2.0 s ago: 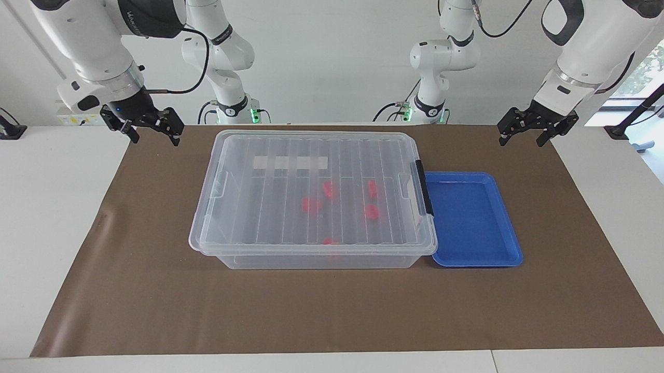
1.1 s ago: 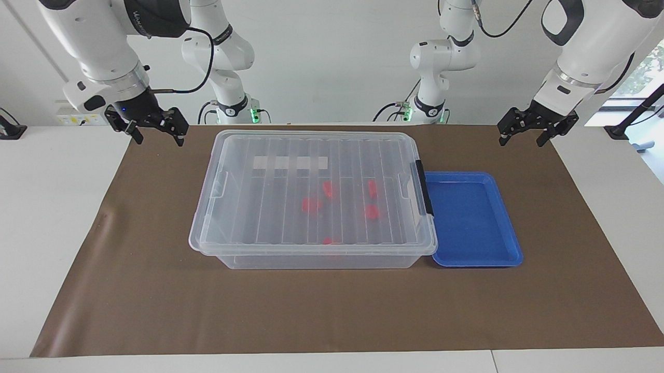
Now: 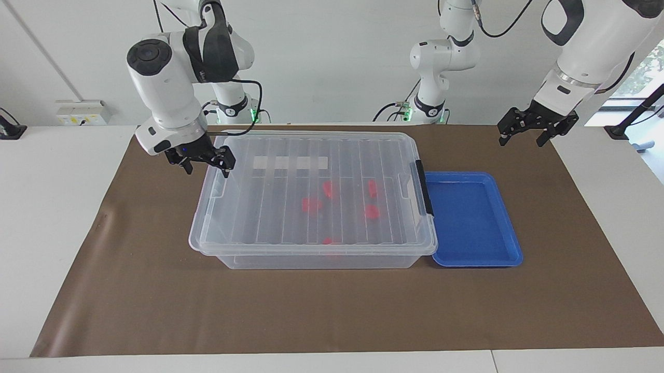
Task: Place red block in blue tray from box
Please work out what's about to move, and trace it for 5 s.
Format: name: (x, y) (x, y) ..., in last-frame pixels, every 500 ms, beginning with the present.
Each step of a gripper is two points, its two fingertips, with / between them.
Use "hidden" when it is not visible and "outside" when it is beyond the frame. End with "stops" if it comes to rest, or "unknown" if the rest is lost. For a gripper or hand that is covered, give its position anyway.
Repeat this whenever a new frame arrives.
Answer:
clear plastic lid: (314, 189) (314, 189) (314, 189) (310, 189) (298, 189) (278, 189) (264, 188) (251, 188) (240, 187) (228, 187) (225, 187)
robot's left gripper: (506, 142)/(541, 142) (506, 142)/(541, 142) (506, 142)/(541, 142) (506, 142)/(541, 142) (506, 142)/(541, 142) (505, 141)/(540, 142) (498, 142)/(533, 143) (447, 143)/(483, 146) (391, 149)/(423, 149) (369, 166)/(398, 164) (360, 183)/(386, 180)
robot's right gripper: (192, 171)/(225, 175) (190, 180)/(222, 183) (186, 181)/(218, 184) (175, 182)/(207, 184) (161, 185)/(194, 186) (142, 186)/(175, 185) (129, 187)/(163, 185) (115, 188)/(150, 184) (102, 187)/(137, 183) (91, 187)/(127, 181) (90, 186)/(126, 181)

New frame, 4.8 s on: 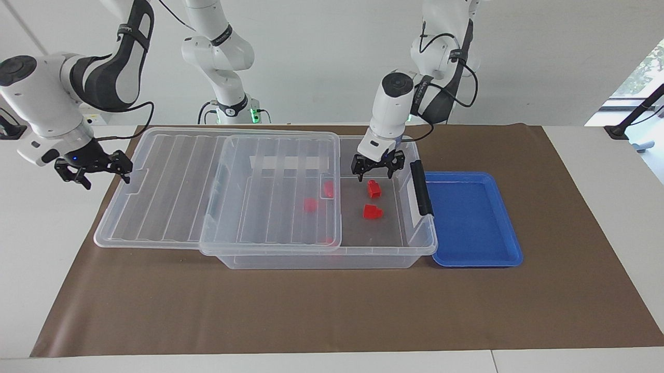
red block: (374, 190) (374, 190) (374, 190) (375, 186) (381, 166) (425, 164) (469, 174) (469, 197) (468, 212) stops
robot's left gripper: (361, 179)/(388, 176) (361, 183)/(387, 180) (363, 188)/(383, 186) (367, 190)/(376, 189) (372, 167)/(382, 166) (418, 156)/(430, 157) (466, 169)/(477, 170) (463, 197)/(473, 198) (463, 210)/(473, 211) (462, 211)/(489, 212) (481, 192)/(514, 194)
robot's right gripper: (90, 186)/(126, 181) (88, 184)/(125, 179) (100, 167)/(138, 164) (140, 157)/(177, 157) (152, 155)/(190, 156) (156, 154)/(193, 155) (129, 156)/(162, 157) (96, 163)/(98, 163) (98, 181)/(98, 181) (109, 185)/(110, 185) (119, 188)/(119, 188)

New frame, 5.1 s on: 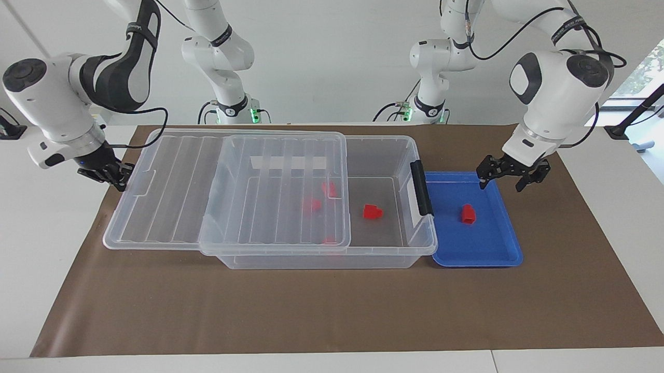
clear plastic lid: (233, 188) (249, 188) (264, 189) (278, 189) (293, 189) (300, 189) (305, 189) (308, 189) stops
robot's left gripper: (485, 186)/(519, 188) (511, 158)/(547, 159) (509, 138)/(545, 140) (507, 134)/(543, 135) stops
robot's right gripper: (122, 188)/(123, 188) (138, 191)/(138, 191) (151, 193)/(152, 193) (165, 193)/(166, 193) (181, 193)/(181, 193) (188, 194)/(188, 194) (193, 195)/(193, 195) stops

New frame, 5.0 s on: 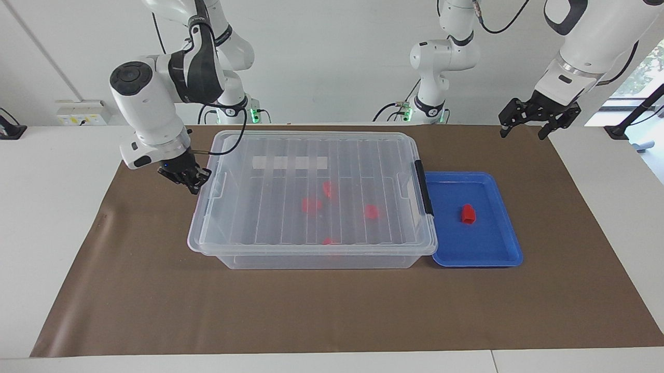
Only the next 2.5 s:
robot's right gripper: (195, 192)/(196, 192) (159, 161)/(180, 164) (134, 136)/(171, 140) (132, 136)/(170, 141) stops

